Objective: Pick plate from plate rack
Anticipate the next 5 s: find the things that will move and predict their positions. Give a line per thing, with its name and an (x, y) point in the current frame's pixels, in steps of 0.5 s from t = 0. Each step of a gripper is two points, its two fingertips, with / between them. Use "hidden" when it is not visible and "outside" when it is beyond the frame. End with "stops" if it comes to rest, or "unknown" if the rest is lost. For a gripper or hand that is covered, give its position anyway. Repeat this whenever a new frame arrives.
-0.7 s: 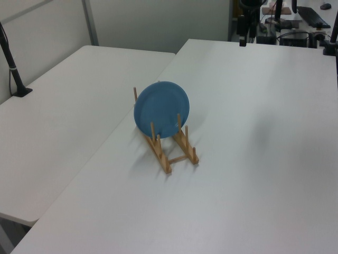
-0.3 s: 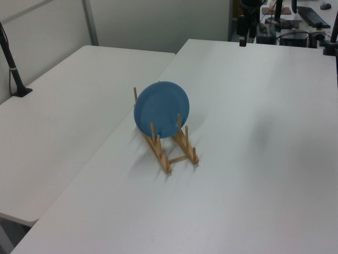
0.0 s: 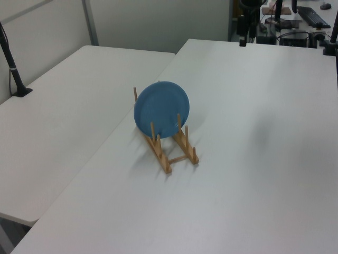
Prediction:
blue plate: (162, 110) (162, 110) (162, 110) (162, 110) (162, 110) (162, 110) (162, 110) (160, 109) (156, 106) (153, 99) (149, 81)
gripper: (250, 39)/(240, 47) (250, 39)/(241, 48) (247, 38)/(237, 46) (223, 31)/(215, 42) (194, 41)/(189, 56) (176, 59)/(171, 77) (167, 71)/(164, 85) (164, 79)/(162, 87) (163, 80)/(162, 82) (161, 75)/(161, 77) (161, 56)/(160, 58)

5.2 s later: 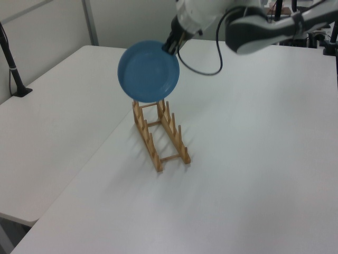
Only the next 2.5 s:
blue plate: (148, 71) (166, 52) (211, 64) (234, 83) (238, 102) (241, 105)
gripper: (163, 48)/(162, 49) (182, 32)/(181, 33) (221, 48)/(220, 48) (238, 67)/(238, 68) (241, 87)/(241, 88) (248, 86)/(246, 93)

